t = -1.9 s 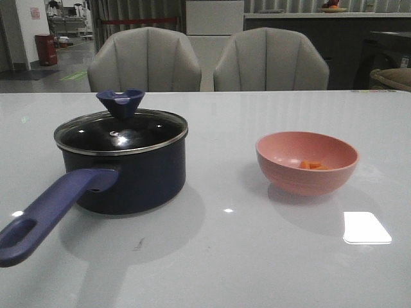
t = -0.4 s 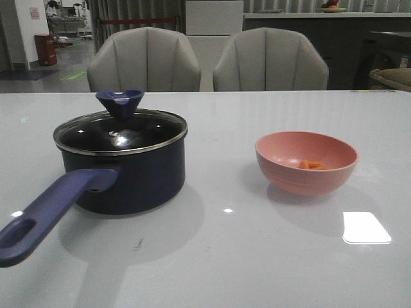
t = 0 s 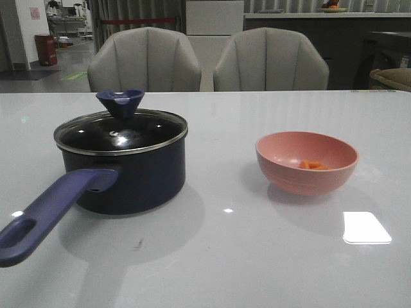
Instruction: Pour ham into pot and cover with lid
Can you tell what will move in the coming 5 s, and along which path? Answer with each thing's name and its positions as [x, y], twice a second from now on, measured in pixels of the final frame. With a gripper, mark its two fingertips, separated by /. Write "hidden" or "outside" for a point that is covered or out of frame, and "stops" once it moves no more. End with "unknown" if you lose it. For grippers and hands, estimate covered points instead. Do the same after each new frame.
glass lid with blue knob: [121, 127] [121, 127] [121, 127] [121, 127] [121, 127] [121, 127] [121, 127] [121, 127] [121, 127] [113, 112] [97, 94]
left gripper: outside outside outside outside [0, 35]/[30, 27] [69, 63]/[134, 59] [81, 85]/[145, 83] [92, 105]/[155, 104] [95, 110]/[152, 108] [86, 93]/[144, 92] [69, 73]/[129, 73]

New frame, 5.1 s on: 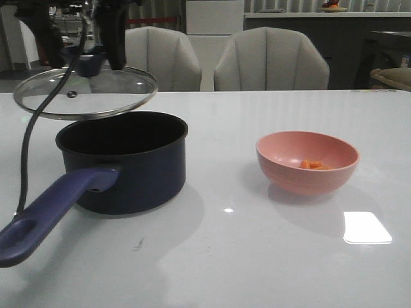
glass lid with blue knob: [85, 88] [14, 83] [2, 168] [3, 177] [3, 186] [4, 191] stops
left gripper: [58, 67]/[118, 68] [1, 61]/[14, 61] outside outside outside outside outside outside outside outside outside
right gripper: outside outside outside outside outside outside outside outside outside [397, 107]/[410, 112] [355, 136]/[392, 139]

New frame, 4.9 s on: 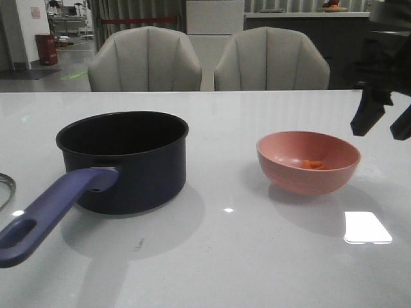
pink bowl: [308, 163] [309, 155] [245, 100] [159, 60] [125, 37] [122, 37] [122, 39] [121, 33] [113, 25] [104, 16] [95, 7]
orange ham slices: [313, 167] [314, 159] [251, 104] [161, 71] [126, 62] [125, 70] [130, 72] [131, 71] [118, 59] [102, 44] [87, 28]
right gripper: [357, 133]/[398, 137] [343, 148]/[368, 149] [274, 99]/[297, 95] [190, 58]/[212, 53] [140, 26]/[161, 29] [127, 26]/[145, 29] [131, 33]/[145, 32] [134, 32]/[146, 30] outside outside outside

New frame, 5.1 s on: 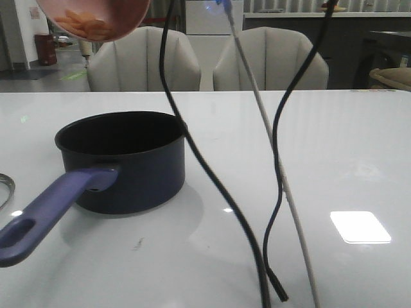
pink bowl: [93, 5] [109, 4] [113, 15] [136, 5] [235, 27] [307, 101] [322, 153] [324, 166] stops
orange ham slices: [83, 25] [116, 31] hidden hidden hidden hidden hidden hidden hidden hidden hidden
right gripper: outside [137, 6]/[151, 3] [132, 22]/[146, 25] outside [281, 25]/[306, 18] [328, 97]/[351, 90] [339, 144]/[362, 139] [344, 96]/[366, 98] outside outside outside

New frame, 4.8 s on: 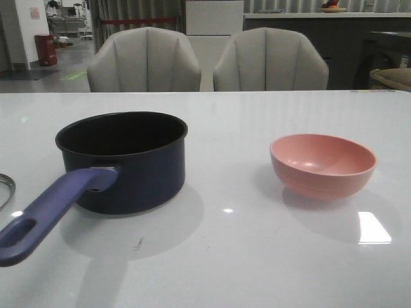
glass lid with blue knob: [4, 191] [4, 191] [4, 191] [4, 191] [4, 191] [4, 191] [4, 191] [4, 182] [4, 140] [47, 112] [112, 102]

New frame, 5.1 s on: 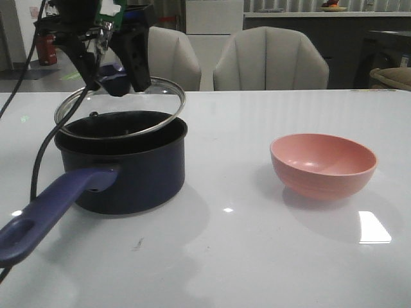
glass lid with blue knob: [119, 105] [121, 121] [121, 124] stops
left gripper: [94, 89]/[143, 89] [99, 106]/[147, 106] [99, 108]/[147, 108] [95, 106]/[145, 108] [87, 82]/[141, 84] [78, 51]/[138, 54] outside outside outside outside outside

